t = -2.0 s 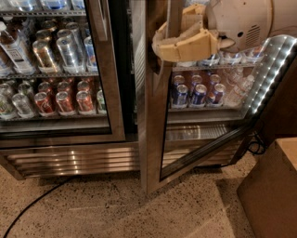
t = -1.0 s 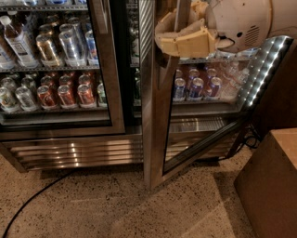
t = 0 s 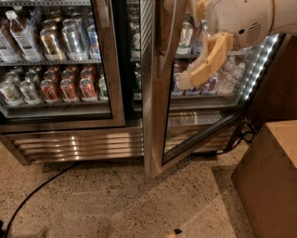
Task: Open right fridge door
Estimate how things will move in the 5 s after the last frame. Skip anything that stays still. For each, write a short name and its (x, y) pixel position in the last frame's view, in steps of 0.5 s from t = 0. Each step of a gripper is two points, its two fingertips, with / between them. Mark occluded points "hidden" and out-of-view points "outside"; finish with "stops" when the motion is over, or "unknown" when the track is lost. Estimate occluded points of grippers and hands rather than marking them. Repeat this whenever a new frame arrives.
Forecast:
steel-framed glass fridge door: (202, 74) (204, 75) (209, 77) (215, 80) (225, 85) (240, 93) (248, 100) (244, 99) stops
gripper: (179, 83)/(190, 4) (194, 81)/(208, 2) (237, 78)/(258, 0) (266, 68)/(287, 0) (280, 68)/(295, 0) (289, 63)/(295, 0) outside outside outside outside outside

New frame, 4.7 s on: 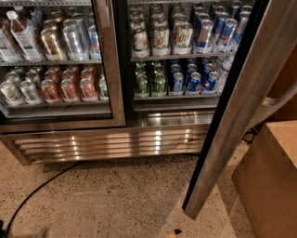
steel-framed glass fridge door: (243, 98) (242, 98) (240, 97) (238, 97) (243, 94) (249, 92) (248, 92) (248, 92) (252, 94) (263, 96) (273, 98)

